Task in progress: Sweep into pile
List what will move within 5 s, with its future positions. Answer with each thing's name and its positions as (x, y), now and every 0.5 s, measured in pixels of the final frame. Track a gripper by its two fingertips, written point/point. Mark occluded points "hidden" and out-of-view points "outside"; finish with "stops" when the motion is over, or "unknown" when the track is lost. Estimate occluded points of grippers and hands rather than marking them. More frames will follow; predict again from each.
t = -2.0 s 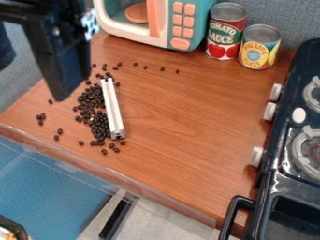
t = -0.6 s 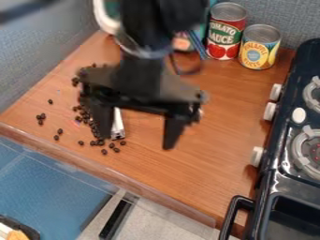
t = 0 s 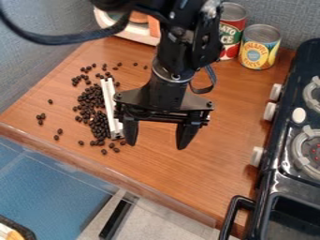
silver aluminum bar: (113, 108) (113, 108) (113, 108) (113, 108) (113, 108) (113, 108) (113, 108) (118, 107) (123, 108) (109, 106) (96, 121)
black robot gripper: (131, 145)/(181, 149) (145, 139)/(188, 139) (142, 133)/(181, 131) (131, 124)/(169, 122) (119, 115)/(156, 113) (109, 113)/(146, 113) (101, 117)/(138, 117) (109, 121)/(131, 120) (116, 124)/(135, 122) (102, 123)/(121, 120) (89, 139)/(109, 135)

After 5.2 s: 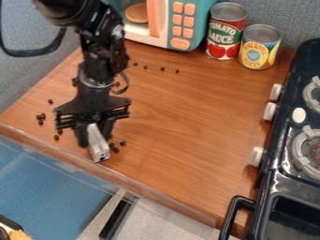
silver aluminum bar: (91, 129) (74, 138) (71, 142) (81, 143) (90, 145) (98, 147) (102, 153) (107, 149) (118, 140) (121, 130) (125, 121)
dark coffee beans: (94, 107) (94, 107) (94, 107) (94, 107) (94, 107) (94, 107) (94, 107) (94, 106) (95, 104) (96, 101) (97, 99)
black robot gripper: (83, 147)/(105, 142) (66, 157)/(87, 150) (65, 160)/(84, 150) (79, 159)/(97, 146) (91, 160)/(108, 147) (102, 163)/(117, 149) (108, 170)/(123, 155) (114, 165)/(128, 151) (126, 155)/(138, 141) (130, 145)/(141, 131) (133, 134)/(144, 122)

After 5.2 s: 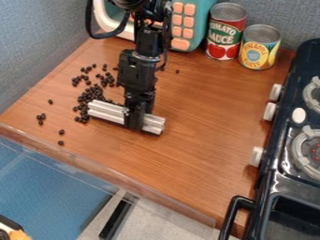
silver aluminum bar: (126, 117) (128, 108) (128, 104) (119, 110) (109, 105) (119, 101) (169, 115) (178, 119) stops
black robot gripper: (134, 130)/(145, 118) (136, 121)/(145, 109) (137, 116)/(146, 104) (128, 122)/(137, 109) (118, 115)/(128, 102) (126, 114)/(139, 101) (173, 133)/(190, 122) (180, 140)/(198, 129) (178, 142)/(197, 132) (177, 141)/(196, 132) (175, 141)/(195, 132)

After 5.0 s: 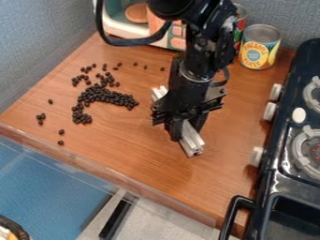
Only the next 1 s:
silver aluminum bar: (178, 121) (180, 130) (181, 132)
black robot gripper: (175, 141)/(195, 132) (166, 139)/(199, 131) (165, 136)/(200, 126)

